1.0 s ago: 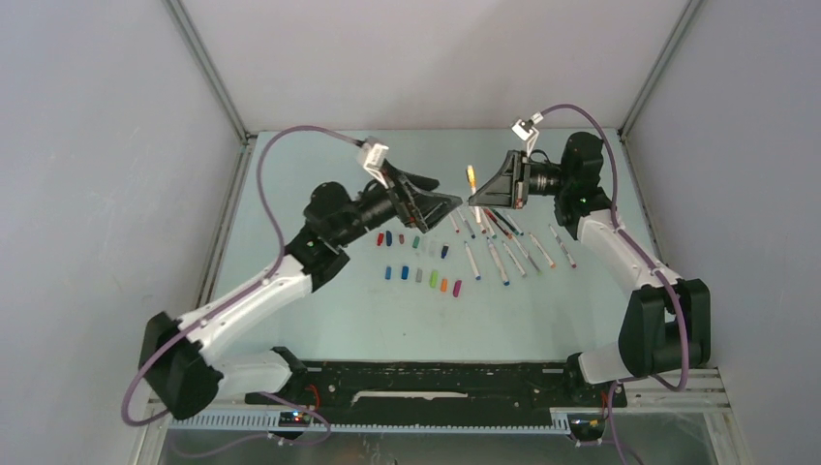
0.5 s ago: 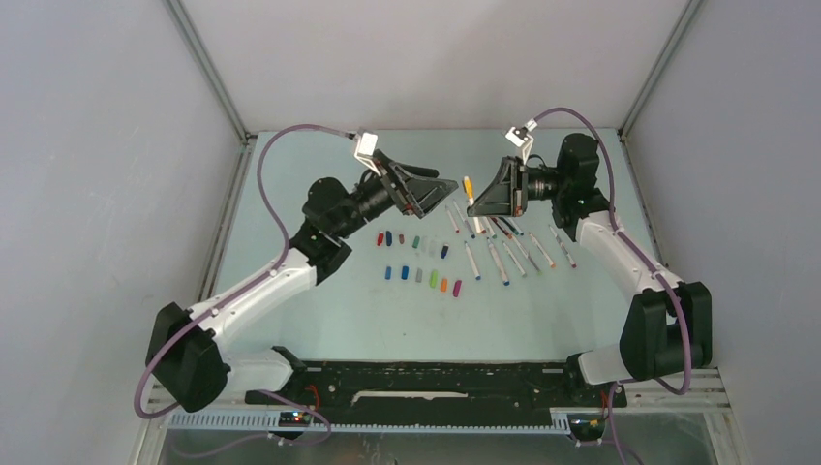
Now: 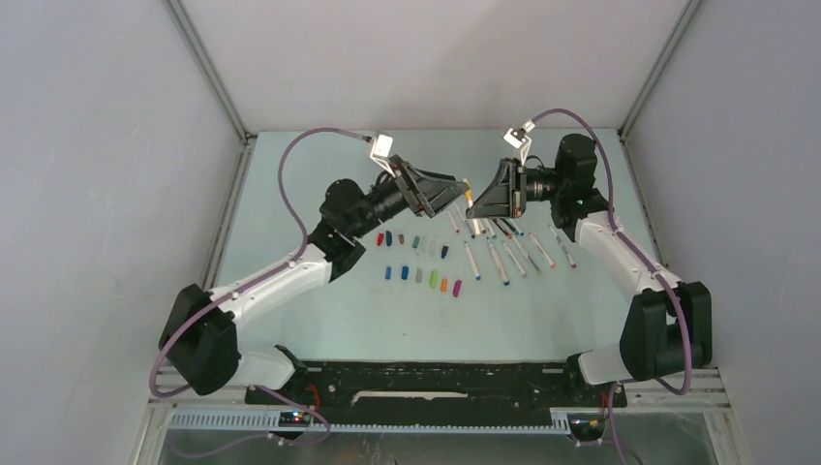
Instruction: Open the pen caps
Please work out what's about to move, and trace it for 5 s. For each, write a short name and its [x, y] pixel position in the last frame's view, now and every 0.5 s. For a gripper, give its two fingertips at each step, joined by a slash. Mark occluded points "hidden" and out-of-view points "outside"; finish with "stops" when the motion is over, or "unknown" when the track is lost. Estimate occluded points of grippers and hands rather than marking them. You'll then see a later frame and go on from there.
yellow pen cap: [467, 188] [467, 186] [437, 158] [397, 125] [411, 160] [423, 192] [427, 203] [440, 238] hidden hidden [455, 259]
white marker pen: [473, 212] [473, 212] [468, 221] [483, 225] [523, 210] [540, 206] [528, 218] stops
robot's left gripper: [456, 178]/[467, 184] [474, 192]/[474, 192] [462, 183]/[462, 183] [402, 117]/[402, 117] [421, 173]/[421, 173] [427, 197]/[427, 197] [432, 209]/[432, 209] [443, 245]/[443, 245] [455, 258]/[455, 258] stops
robot's right gripper: [466, 213]/[466, 213] [465, 213]/[465, 213] [459, 214]/[459, 214] [466, 228]/[466, 228] [526, 202]/[526, 202] [535, 203]/[536, 202] [525, 215]/[530, 214] stops

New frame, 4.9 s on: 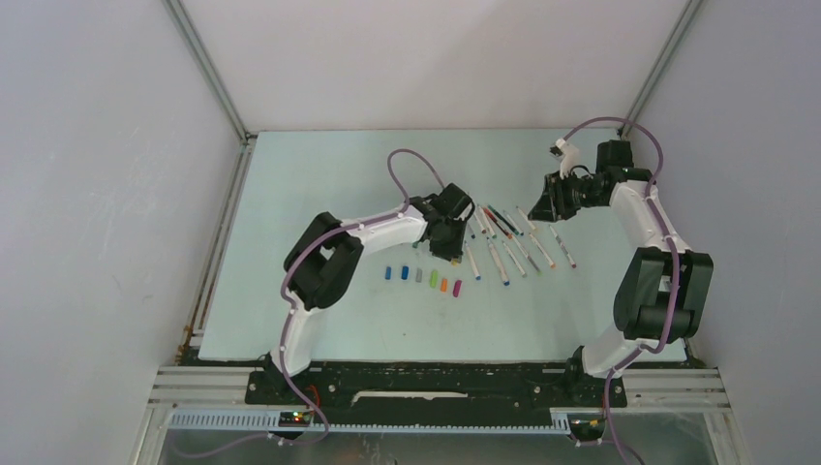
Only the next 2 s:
robot's left gripper: [453, 258]/[459, 259] [440, 212]/[454, 213] [319, 152]/[347, 144] [260, 165]/[292, 150] [257, 175]/[288, 160]
robot's right gripper: [529, 216]/[534, 214] [540, 208]/[546, 204] [597, 168]/[623, 153] [612, 150]/[642, 141] [610, 165]/[647, 159]

